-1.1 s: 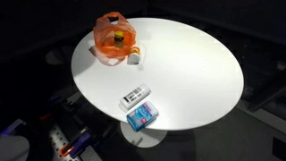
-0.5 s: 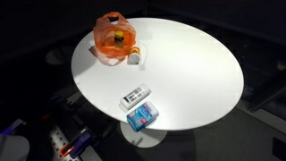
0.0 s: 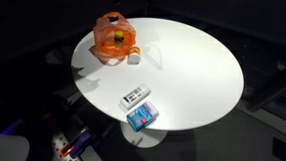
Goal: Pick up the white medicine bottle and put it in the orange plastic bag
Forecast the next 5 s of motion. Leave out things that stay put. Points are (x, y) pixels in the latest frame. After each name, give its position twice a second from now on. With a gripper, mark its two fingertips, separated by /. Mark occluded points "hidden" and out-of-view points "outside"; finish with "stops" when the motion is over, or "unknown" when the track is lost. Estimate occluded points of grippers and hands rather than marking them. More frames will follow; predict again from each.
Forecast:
white medicine bottle with orange label: (135, 55) (135, 55) (135, 55) (135, 55) (135, 55) (135, 55) (135, 55) (137, 55) (133, 44) (128, 30) (120, 17)
gripper: (117, 5)/outside (132, 30)/(110, 25) (136, 37)/(114, 33) (142, 40)/(121, 37) (140, 49)/(121, 48) (140, 54)/(122, 54) (145, 55)/(127, 54) (143, 59)/(129, 58) (145, 56)/(134, 56) (145, 36)/(134, 37) (127, 23)/(114, 23)

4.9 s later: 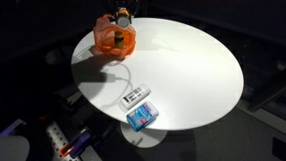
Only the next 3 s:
white medicine bottle with orange label: (123, 17) (104, 20) (100, 31) (102, 39) (106, 44) (106, 48) (107, 48)
gripper: (130, 23)/(118, 24) (109, 25)/(96, 22) (106, 38)/(93, 35) (108, 44)/(96, 40) (111, 48)/(100, 44) (116, 44)/(98, 39) (134, 40)/(114, 36)

